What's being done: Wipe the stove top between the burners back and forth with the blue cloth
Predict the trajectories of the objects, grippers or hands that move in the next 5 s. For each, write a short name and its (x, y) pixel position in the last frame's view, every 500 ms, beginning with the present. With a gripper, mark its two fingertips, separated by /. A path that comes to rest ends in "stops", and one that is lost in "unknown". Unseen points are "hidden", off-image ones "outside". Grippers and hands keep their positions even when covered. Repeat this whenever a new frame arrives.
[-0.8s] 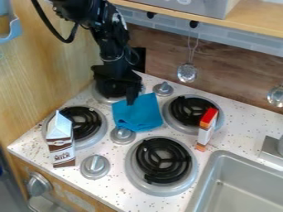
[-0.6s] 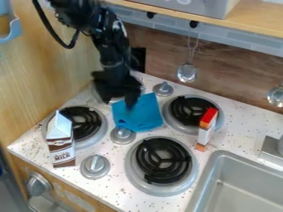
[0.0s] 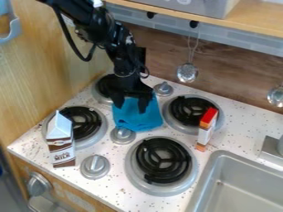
blue cloth: (138, 113) (137, 114) (135, 119) (132, 125) (124, 136) (123, 142) (131, 133) (140, 121) (141, 119) (132, 130) (122, 139)
black robot gripper: (119, 108)/(142, 113) (121, 111)/(143, 117) (117, 118)/(140, 125) (113, 125)/(136, 134) (105, 136)/(128, 148) (105, 141)/(128, 154) (115, 131)/(137, 142) (126, 119)/(147, 126) (126, 119)/(146, 126) (116, 127)/(138, 136) (105, 137)/(127, 147)

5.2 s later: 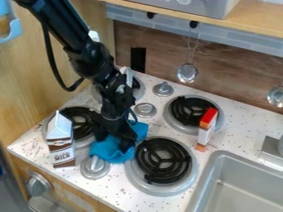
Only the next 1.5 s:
blue cloth: (119, 142) (121, 138) (127, 126) (130, 118)
black robot gripper: (100, 141)/(123, 152) (104, 136)/(126, 145) (109, 119)/(131, 127) (113, 109)/(134, 117)

